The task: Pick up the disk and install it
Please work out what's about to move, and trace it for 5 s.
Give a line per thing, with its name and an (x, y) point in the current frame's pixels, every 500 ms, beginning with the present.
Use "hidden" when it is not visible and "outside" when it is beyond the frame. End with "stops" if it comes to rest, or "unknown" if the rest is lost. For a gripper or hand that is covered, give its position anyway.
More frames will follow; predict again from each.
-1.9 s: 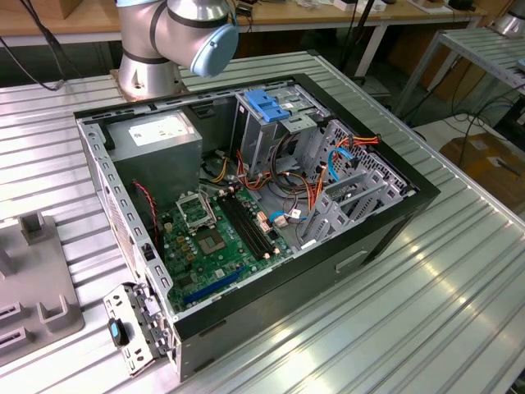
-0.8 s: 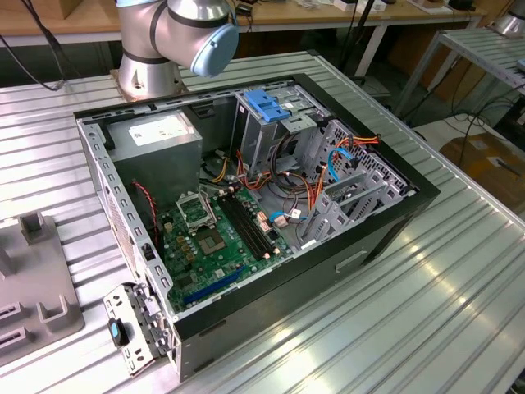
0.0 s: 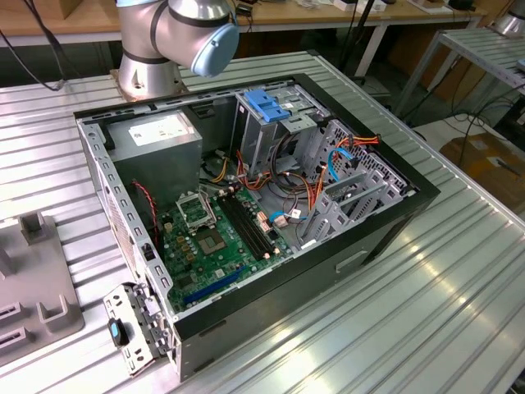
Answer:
hard disk in blue caddy: hidden hidden hidden hidden hidden hidden hidden (3, 151) (6, 145) (6, 141) (6, 139)

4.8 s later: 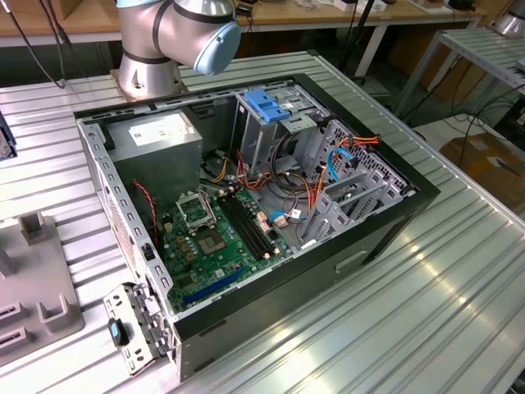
hard disk in blue caddy: (6, 140) (6, 138) (8, 133) (12, 123) (15, 113) (19, 103) (23, 93) (26, 92) stops

